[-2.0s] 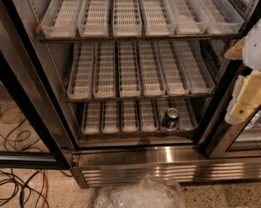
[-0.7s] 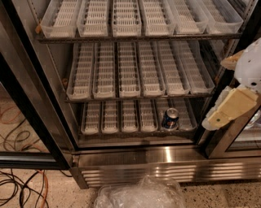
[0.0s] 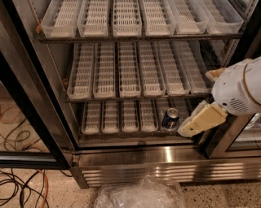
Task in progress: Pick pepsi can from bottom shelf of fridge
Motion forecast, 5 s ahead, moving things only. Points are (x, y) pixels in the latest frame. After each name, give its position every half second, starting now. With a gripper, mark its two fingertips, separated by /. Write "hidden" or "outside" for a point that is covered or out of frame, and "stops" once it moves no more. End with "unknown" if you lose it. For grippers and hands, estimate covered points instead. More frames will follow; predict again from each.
robot gripper: (180, 132)/(206, 74) (179, 132)/(206, 74) (174, 131)/(203, 76) (164, 132)/(200, 83) (156, 131)/(199, 91) (150, 130)/(200, 98) (141, 130)/(190, 101) (141, 130)/(191, 103) (144, 131)/(196, 108) (148, 135)/(202, 117) (146, 144)/(198, 129)

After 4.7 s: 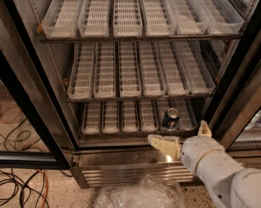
robot gripper: (149, 138)/(203, 121) (144, 147)/(195, 132) (142, 150)/(192, 136) (144, 152)/(193, 135) (144, 155)/(193, 137) (145, 159)/(191, 140) (146, 163)/(190, 146) (146, 166)/(189, 151) (145, 163)/(188, 149) (144, 160)/(186, 147) (145, 154)/(186, 144)

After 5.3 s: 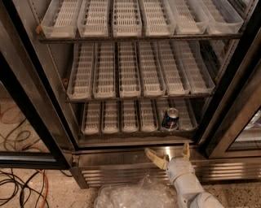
robot gripper: (146, 150)/(187, 143) (149, 145)/(190, 139) (149, 143)/(190, 136) (148, 139)/(188, 134) (146, 134)/(187, 131) (153, 132)/(180, 129) (159, 130)/(173, 128) (158, 130)/(174, 128) (157, 130)/(176, 128) (157, 127)/(178, 126) (158, 124)/(178, 124)

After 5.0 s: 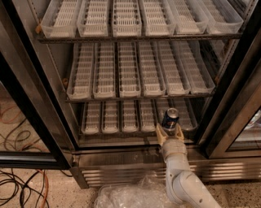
robot gripper: (158, 124)/(178, 124) (160, 121)/(180, 122) (161, 120)/(181, 121) (161, 119)/(181, 120) (160, 115)/(180, 115) (160, 114)/(180, 115) (162, 114)/(179, 115) (162, 114)/(179, 115) (162, 113)/(180, 114) (163, 112)/(182, 113) (163, 111)/(183, 112)

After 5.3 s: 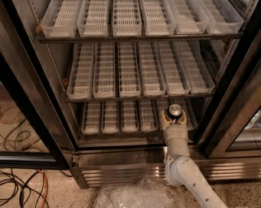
blue pepsi can: (173, 115) (174, 117) (173, 121) (176, 123) (176, 124) (174, 124) (171, 125) (169, 126) (165, 131) (162, 134) (158, 140)
robot gripper: (164, 110)/(184, 111) (164, 113)/(184, 113) (162, 117)/(183, 116) (165, 122)/(186, 119) (164, 124)/(186, 120) (163, 125)/(184, 120) (160, 127)/(182, 121) (158, 130)/(179, 122) (153, 134)/(175, 126) (150, 138)/(172, 128) (145, 145)/(167, 133)

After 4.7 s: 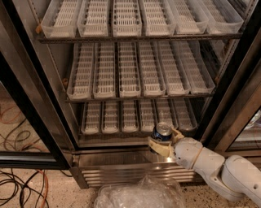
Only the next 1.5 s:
blue pepsi can: (162, 135) (156, 143) (150, 150) (143, 159)
robot gripper: (149, 139)/(171, 128) (143, 148)/(165, 135) (137, 158)/(159, 142) (129, 170)/(148, 148)

